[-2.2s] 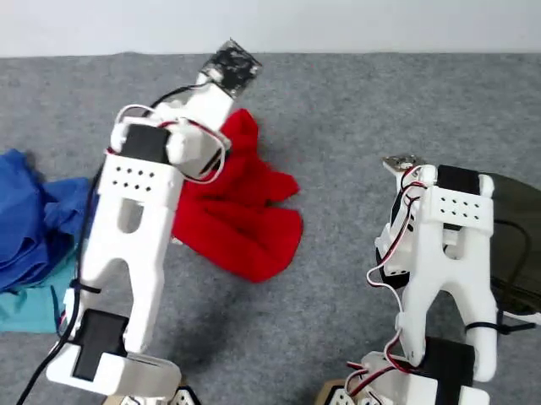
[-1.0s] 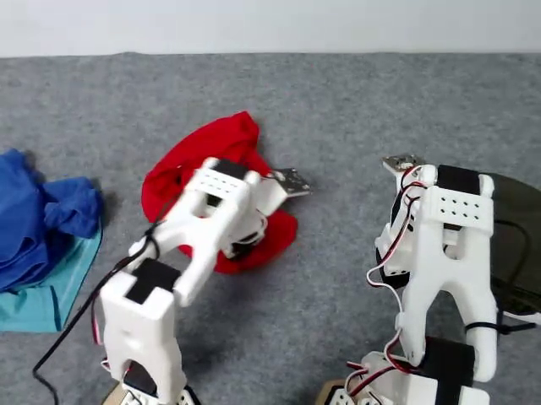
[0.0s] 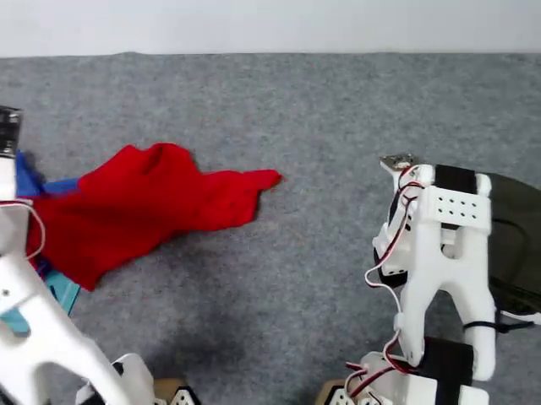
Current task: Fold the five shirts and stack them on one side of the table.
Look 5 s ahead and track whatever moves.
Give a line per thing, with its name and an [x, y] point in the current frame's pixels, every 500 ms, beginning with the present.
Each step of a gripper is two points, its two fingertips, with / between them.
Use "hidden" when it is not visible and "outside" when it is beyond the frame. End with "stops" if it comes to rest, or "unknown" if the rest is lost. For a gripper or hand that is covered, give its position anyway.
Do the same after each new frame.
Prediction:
red T-shirt: [135, 211] [133, 219] [131, 224] [130, 225] [129, 225] [131, 219] [135, 215] [137, 213] stops
left gripper: [19, 226]/[10, 228] [64, 255]/[46, 252] [106, 287]/[79, 279] [117, 303]/[90, 294] [109, 304]/[92, 297] [90, 298]/[81, 293] [65, 276]/[57, 272] [51, 264]/[43, 261] [50, 265]/[42, 261] [48, 261]/[40, 258] [44, 257]/[36, 254]
right gripper: [385, 283]/[404, 277] [375, 286]/[393, 279] [369, 287]/[387, 280] [369, 287]/[387, 280] [369, 286]/[387, 279] [353, 254]/[374, 245] [290, 210]/[310, 200] [250, 182]/[266, 172] [247, 175]/[257, 169] [248, 165]/[256, 160] [250, 157]/[261, 151]

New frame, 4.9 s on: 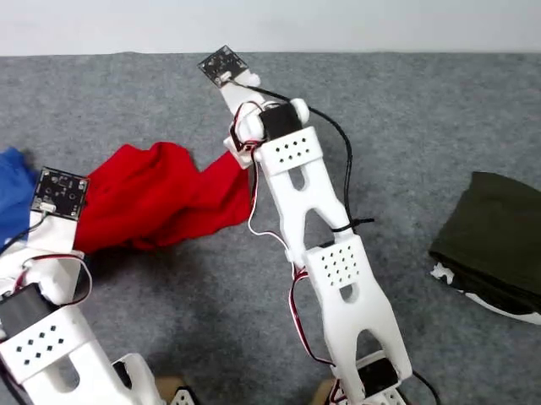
red T-shirt: [137, 208] [137, 211] [136, 216] [135, 219] [134, 218] [142, 211] [173, 201] [215, 192] [280, 196] [307, 228] [317, 253]
left gripper: [46, 259]/[38, 256] [46, 259]/[38, 255] [54, 268]/[47, 263] [57, 273]/[50, 268] [56, 271]/[49, 266] [52, 258]/[45, 253] [52, 239]/[44, 235] [60, 219]/[52, 215] [85, 199]/[77, 193] [80, 215]/[71, 205] [77, 257]/[65, 241]
right gripper: [249, 157]/[256, 153] [263, 173]/[281, 163] [264, 193]/[285, 179] [241, 194]/[259, 182] [230, 197]/[240, 190] [238, 173]/[246, 168] [279, 137]/[288, 131] [326, 110]/[340, 103] [400, 137]/[427, 131] [460, 188]/[491, 184] [487, 221]/[521, 219]

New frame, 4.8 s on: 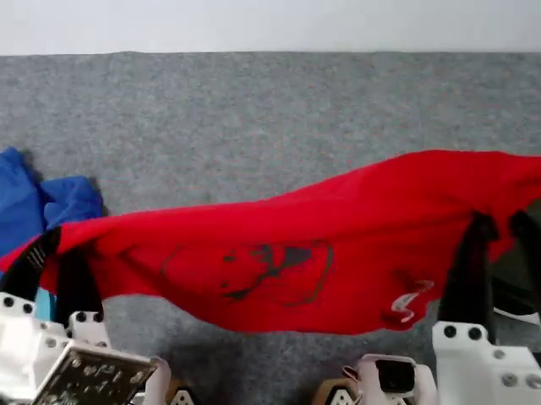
red T-shirt: [309, 248] [330, 261] [323, 268] [302, 254] [288, 238] [280, 222] [278, 229] [277, 243] [277, 253] [277, 260] [276, 260]
left gripper: [71, 245]/[58, 230] [85, 276]/[74, 259] [102, 273]/[92, 257] [128, 237]/[123, 226] [140, 202]/[135, 194] [150, 166]/[144, 159] [159, 176]/[153, 168] [167, 197]/[162, 188] [161, 206]/[157, 198] [163, 239]/[160, 229] [171, 252]/[166, 238]
right gripper: [482, 216]/[516, 214] [494, 229]/[530, 227] [479, 214]/[510, 210] [429, 164]/[449, 157] [396, 127]/[410, 120] [381, 101]/[394, 94] [376, 120]/[387, 114] [373, 151]/[382, 145] [377, 181]/[387, 175] [376, 218]/[385, 212] [370, 227]/[380, 222]

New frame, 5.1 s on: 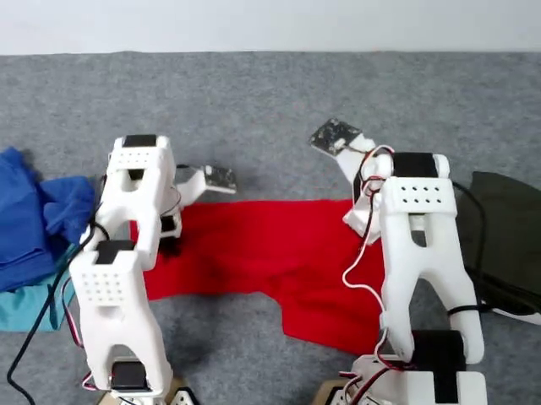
left gripper: [172, 253]/[167, 238] [171, 228]/[165, 208] [169, 210]/[161, 190] [166, 206]/[157, 187] [160, 221]/[153, 201] [159, 249]/[152, 228] [171, 235]/[165, 218] [190, 212]/[186, 200] [209, 196]/[206, 187] [214, 188]/[208, 178] [212, 185]/[202, 170]
right gripper: [369, 228]/[379, 222] [375, 219]/[391, 210] [380, 218]/[398, 207] [377, 241]/[396, 230] [378, 248]/[396, 236] [377, 271]/[395, 261] [377, 275]/[394, 265] stops

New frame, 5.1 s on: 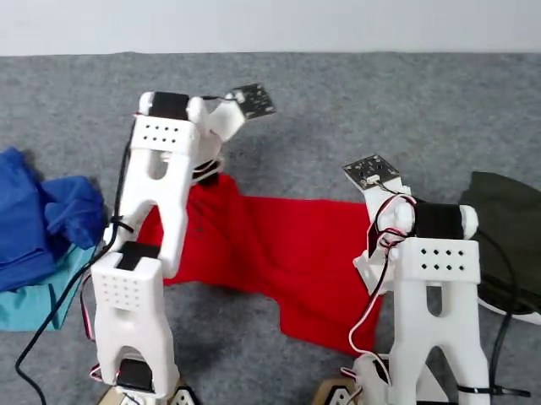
left gripper: [211, 184]/[201, 169] [206, 194]/[199, 178] [201, 204]/[198, 187] [198, 199]/[195, 186] [189, 200]/[185, 192] [151, 235]/[149, 226] [126, 272]/[124, 262] [121, 276]/[116, 261] [125, 235]/[110, 220] [145, 211]/[126, 202] [141, 201]/[126, 193]
right gripper: [377, 275]/[394, 265] [377, 275]/[394, 265] [377, 275]/[394, 265] [377, 275]/[394, 265] [377, 275]/[394, 265] [377, 275]/[394, 265] [377, 275]/[394, 265] [377, 270]/[394, 260] [373, 251]/[392, 241] [361, 229]/[380, 221] [356, 201]/[373, 195]

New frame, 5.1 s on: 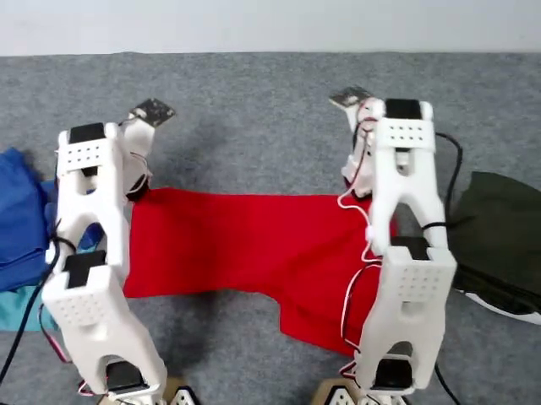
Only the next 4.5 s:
red T-shirt: [271, 254] [271, 254] [271, 254] [271, 254] [270, 257] [265, 249] stops
left gripper: [139, 199]/[125, 191] [121, 196]/[102, 187] [86, 199]/[64, 192] [86, 199]/[64, 192] [86, 198]/[64, 192] [95, 200]/[73, 193] [99, 200]/[77, 193] [99, 200]/[77, 193] [105, 199]/[84, 192] [112, 199]/[90, 190]
right gripper: [355, 196]/[372, 190] [345, 211]/[365, 204] [347, 297]/[367, 287] [323, 321]/[343, 307] [323, 317]/[331, 311] [333, 274]/[341, 268] [337, 243]/[346, 237] [336, 223]/[347, 217] [339, 220]/[356, 212] [333, 234]/[354, 224]

